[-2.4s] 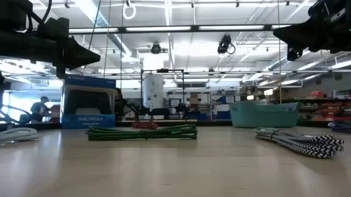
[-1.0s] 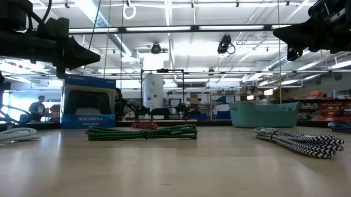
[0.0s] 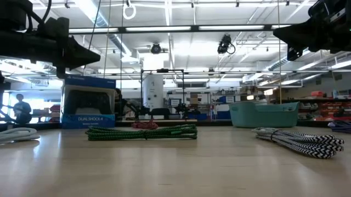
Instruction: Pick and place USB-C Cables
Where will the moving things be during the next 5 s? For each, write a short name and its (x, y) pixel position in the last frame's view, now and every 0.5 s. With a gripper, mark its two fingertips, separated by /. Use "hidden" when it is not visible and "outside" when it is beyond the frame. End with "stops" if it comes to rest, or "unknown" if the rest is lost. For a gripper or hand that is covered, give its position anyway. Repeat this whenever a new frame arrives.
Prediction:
purple cable bundle: (341, 126) (341, 126) (341, 126) (341, 126) (341, 126) (341, 126) (341, 126) (341, 126) (341, 126) (336, 127) (314, 115)
robot's left gripper: (100, 59)/(101, 58) outside outside outside outside (112, 14)/(119, 6) (102, 34)/(110, 28) (103, 29)/(110, 22) (101, 27)/(109, 19) stops
robot's right gripper: (273, 33)/(273, 34) (278, 7)/(278, 8) outside outside (175, 20)/(180, 27) (231, 80)/(240, 82) (270, 105)/(281, 103) (336, 116)/(348, 107) outside outside (318, 125)/(319, 125)

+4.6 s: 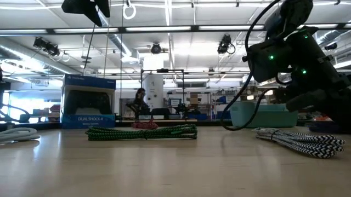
purple cable bundle: (335, 127) (306, 110) (256, 71) (257, 77) (264, 91) hidden hidden hidden hidden hidden hidden
robot's left gripper: (100, 27)/(108, 18) (101, 26)/(109, 18) (108, 24)/(115, 14) (108, 23)/(115, 14) (108, 23)/(115, 14) (108, 23)/(116, 14) (108, 23)/(116, 14) (108, 23)/(115, 14) (113, 18)/(119, 6) outside outside
robot's right gripper: outside (297, 112)/(297, 112) (252, 72)/(252, 72) (253, 78)/(253, 78) (265, 94)/(264, 94) (260, 97)/(259, 96) (262, 96)/(260, 95) (254, 82)/(257, 83) (242, 65)/(249, 68) (280, 29)/(287, 38) outside

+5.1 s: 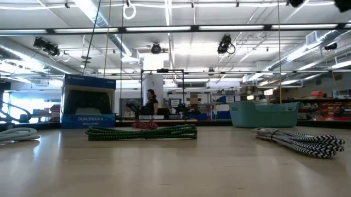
teal cable bundle: hidden hidden hidden hidden hidden hidden (327, 96) (277, 70) (265, 79) (268, 92) (261, 96)
robot's right gripper: outside outside outside outside outside outside (323, 98)/(323, 98) (260, 74)/(261, 74) (253, 81)/(253, 81) (259, 93)/(259, 93) (251, 97)/(250, 97)

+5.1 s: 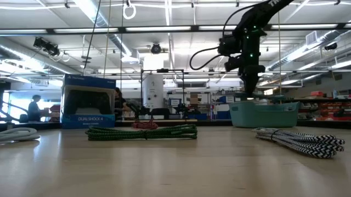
robot's right gripper: (248, 97)/(248, 97) (247, 98)/(247, 98) (247, 98)/(246, 98) (243, 98)/(242, 97) (253, 99)/(256, 98) (239, 87)/(247, 88) (241, 89)/(247, 90) (228, 92)/(234, 95) (228, 83)/(240, 89) (253, 64)/(277, 70) (262, 118)/(292, 120)

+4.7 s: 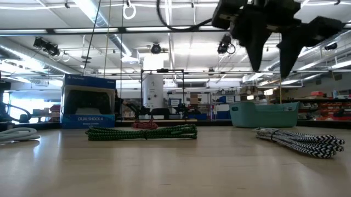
black and white braided cable bundle: (300, 142) (300, 142) (299, 137) (286, 105) (275, 86) (268, 89) (261, 92) (259, 94) (262, 95) (262, 95) (263, 98)
robot's right gripper: (257, 72)/(283, 77) (274, 138)/(303, 139) (295, 142)/(300, 142) (287, 108)/(288, 108) (277, 82)/(277, 82) (269, 88)/(268, 88) (262, 93)/(261, 93) stops

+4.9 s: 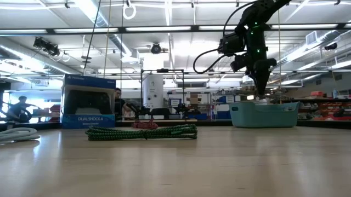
black and white braided cable bundle: (262, 96) (267, 105) (270, 110) (270, 110) (270, 110) (270, 110) hidden hidden hidden hidden hidden
robot's left gripper: outside outside outside outside outside outside outside outside (105, 3)/outside (87, 20)/(97, 15) (48, 6)/outside
robot's right gripper: (261, 94)/(261, 94) (262, 94)/(260, 94) (259, 95)/(258, 94) (261, 91)/(262, 93) (278, 106)/(281, 106) (275, 112)/(279, 111) (276, 107)/(280, 107) (275, 88)/(279, 90) (268, 73)/(271, 77) (228, 43)/(230, 51) (229, 41)/(230, 51)

